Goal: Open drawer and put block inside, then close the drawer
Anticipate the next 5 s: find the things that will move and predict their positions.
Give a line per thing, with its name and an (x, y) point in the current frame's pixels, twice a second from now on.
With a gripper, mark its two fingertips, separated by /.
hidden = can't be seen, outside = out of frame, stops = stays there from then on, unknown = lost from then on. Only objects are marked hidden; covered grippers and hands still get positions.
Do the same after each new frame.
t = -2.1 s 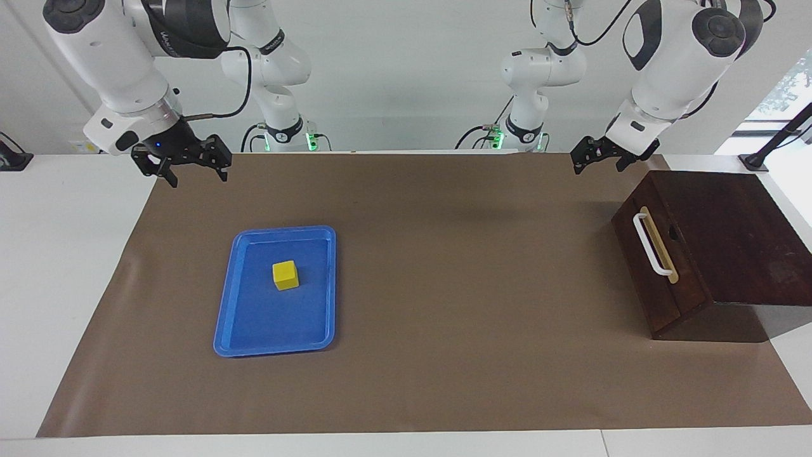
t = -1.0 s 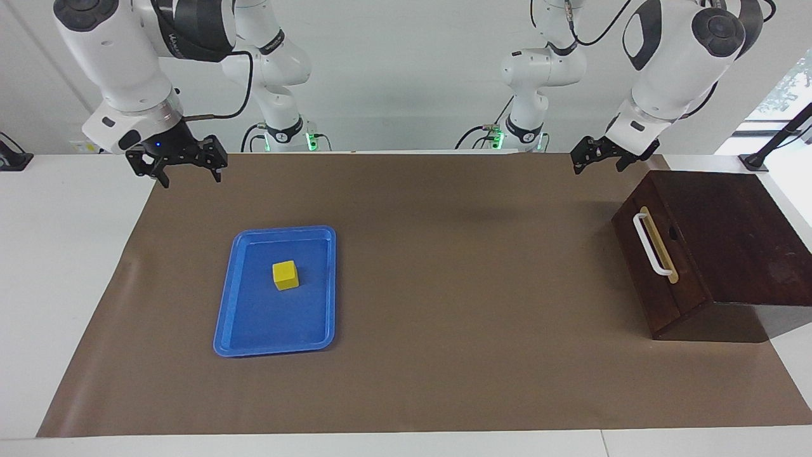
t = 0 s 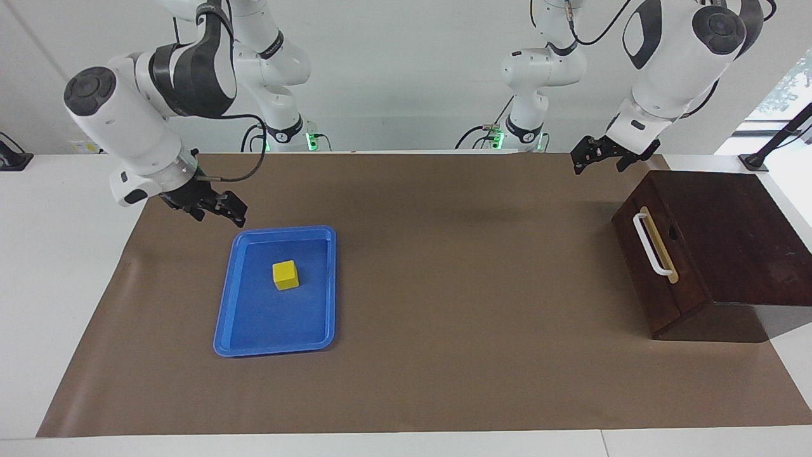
yellow block: (285, 274) (285, 274) (285, 274) (285, 274) (285, 274) (285, 274) (286, 273) (286, 274) (301, 267) (342, 252) (391, 236)
wooden drawer with white handle: (700, 246) (700, 246) (700, 246) (700, 246) (700, 246) (700, 246) (700, 246) (676, 247) (651, 247) (644, 246) (642, 246)
robot's left gripper: (579, 171)/(619, 168) (579, 171)/(619, 168) (582, 177)/(622, 174) (580, 187)/(620, 184) (591, 226)/(633, 221) (604, 251)/(646, 248) (614, 255)/(655, 252) (592, 258)/(633, 257) (554, 257)/(593, 258) (552, 256)/(591, 256) (548, 239)/(585, 228)
robot's right gripper: (204, 219)/(242, 225) (242, 239)/(262, 261) (266, 257)/(276, 287) (267, 259)/(272, 290) (275, 254)/(281, 285) (275, 256)/(281, 286) (279, 265)/(283, 283) (279, 267)/(283, 284) (290, 263)/(295, 280) (335, 240)/(342, 259) (382, 226)/(387, 246)

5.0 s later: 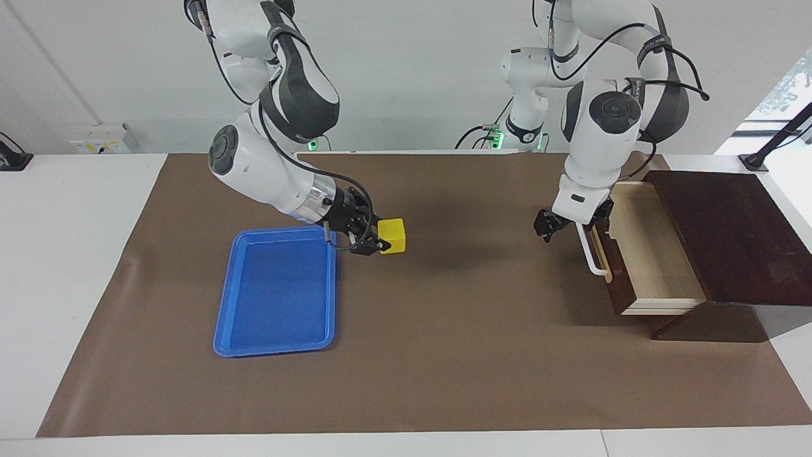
yellow block: (391, 236) (423, 231) (434, 227) (436, 226) (436, 225) (435, 223) (435, 223) (441, 225) (504, 225) (635, 219) (647, 228)
robot's left gripper: (548, 239)/(585, 228) (518, 240)/(527, 209) (470, 235)/(466, 203) (460, 242)/(451, 210) (444, 237)/(437, 205) (442, 236)/(438, 217) (442, 236)/(438, 217) (444, 237)/(440, 218) (498, 237)/(493, 217) (656, 229)/(645, 208) (655, 243)/(647, 224)
robot's right gripper: (382, 226)/(387, 246) (420, 220)/(424, 240) (426, 216)/(430, 236) (428, 215)/(432, 235) (428, 215)/(432, 235) (427, 213)/(432, 233) (427, 213)/(432, 233) (425, 210)/(430, 237) (419, 208)/(425, 243) (403, 216)/(407, 252) (336, 221)/(351, 249)

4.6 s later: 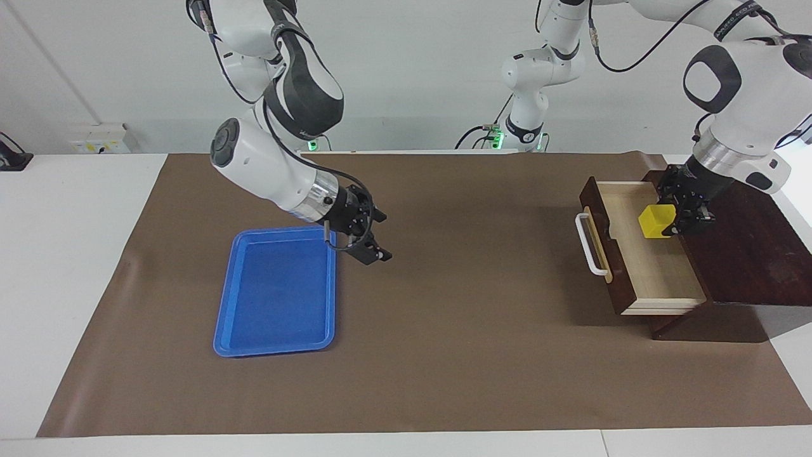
yellow block: (657, 221) (643, 231) (630, 229) (628, 230) (628, 231) (629, 231) (631, 231) hidden hidden hidden hidden
wooden drawer with white handle: (642, 246) (642, 246) (642, 246) (642, 246) (642, 246) (643, 246) (663, 245) (693, 245) (700, 246) stops
robot's left gripper: (667, 234)/(658, 214) (649, 243)/(641, 224) (635, 240)/(628, 222) (635, 241)/(626, 221) (604, 244)/(593, 213) (602, 252)/(593, 221) (621, 253)/(613, 222) (664, 249)/(652, 219) (664, 249)/(652, 218) (641, 237)/(640, 206) (602, 202)/(632, 184)
robot's right gripper: (384, 221)/(388, 256) (313, 221)/(333, 246) (231, 215)/(267, 223) (175, 173)/(220, 171) (170, 169)/(216, 166) (172, 175)/(218, 172) stops

